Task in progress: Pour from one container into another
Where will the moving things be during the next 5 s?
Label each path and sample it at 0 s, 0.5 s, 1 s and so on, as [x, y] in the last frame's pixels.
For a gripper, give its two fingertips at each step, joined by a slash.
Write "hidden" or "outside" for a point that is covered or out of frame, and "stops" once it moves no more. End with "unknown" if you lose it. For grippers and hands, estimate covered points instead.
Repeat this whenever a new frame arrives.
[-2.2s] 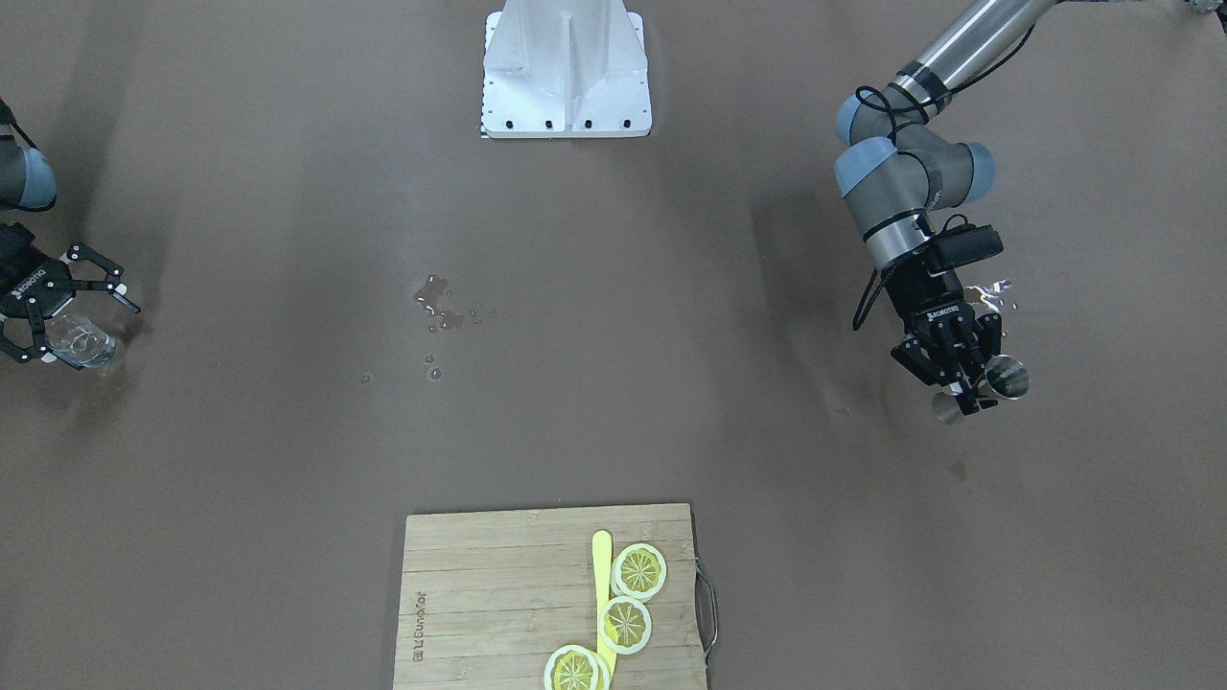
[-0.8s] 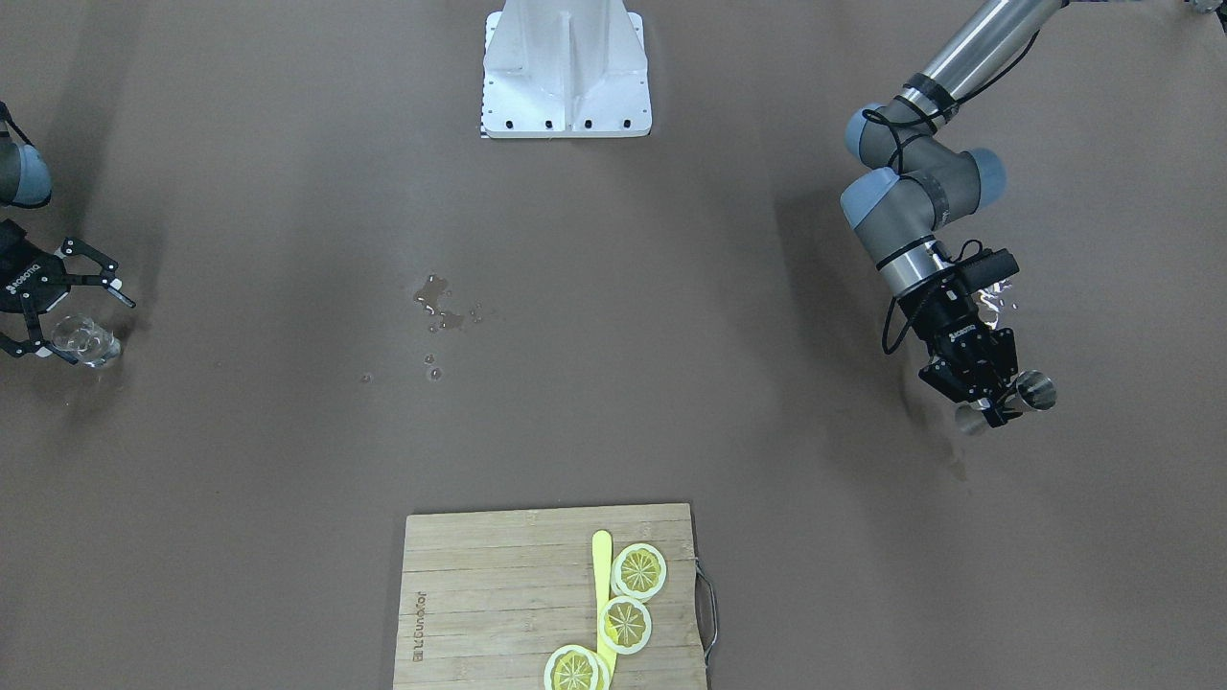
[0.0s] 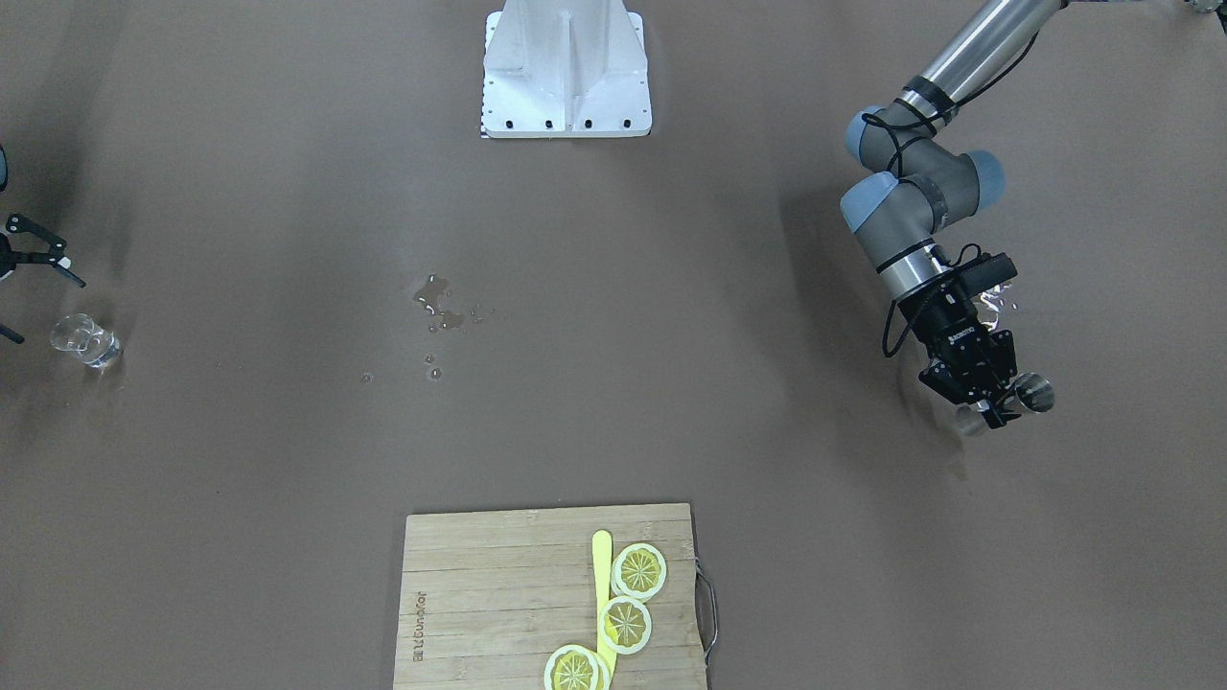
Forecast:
robot's left gripper: [1014, 420]/[1002, 427] [1010, 419]/[996, 426] [1012, 415]/[990, 427] [1015, 410]/[983, 428] [1020, 396]/[968, 425] [1031, 387]/[976, 417] [1058, 360]/[1000, 390] [1079, 327]/[1016, 361] [1058, 304]/[980, 334] [1014, 289]/[930, 316] [915, 293]/[830, 298]
robot's right gripper: [85, 289]/[28, 340] [15, 246]/outside outside outside outside outside outside outside outside outside outside

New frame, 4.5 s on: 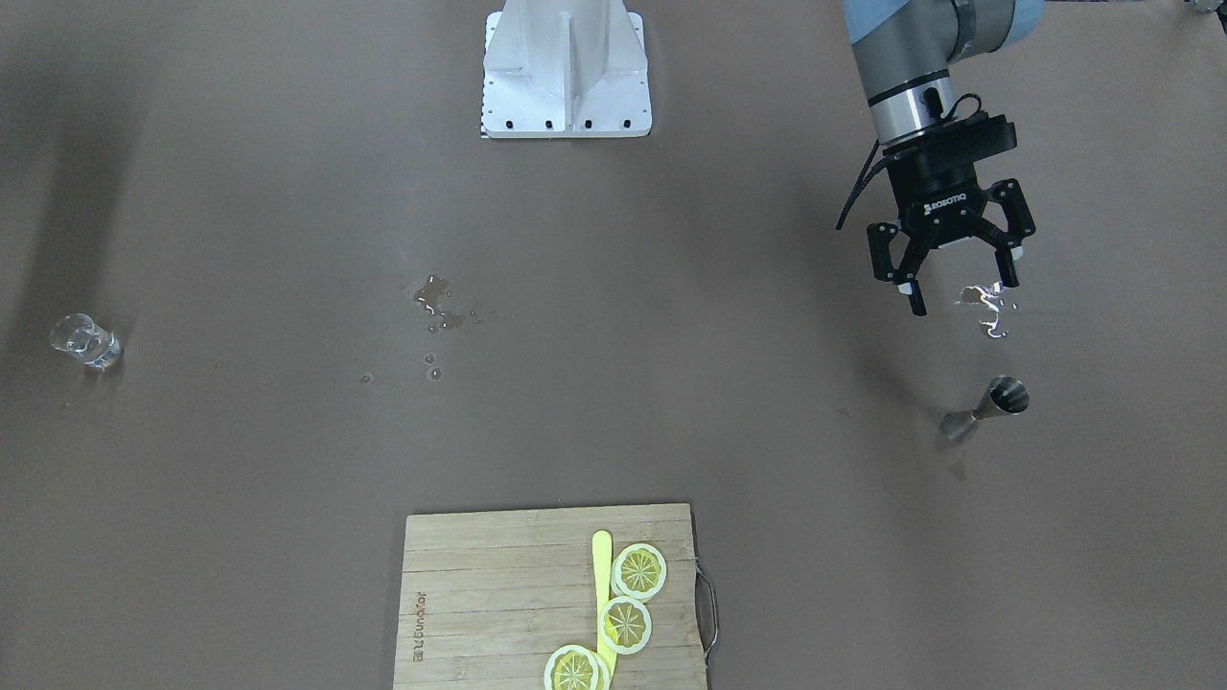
robot's left gripper: [1010, 290]/[925, 316] [908, 292]/[823, 296] [892, 295]/[811, 276] [949, 313]/[866, 279] [1060, 318]/[974, 276] [1169, 292]/[1082, 256] outside/[1167, 241] outside outside outside outside

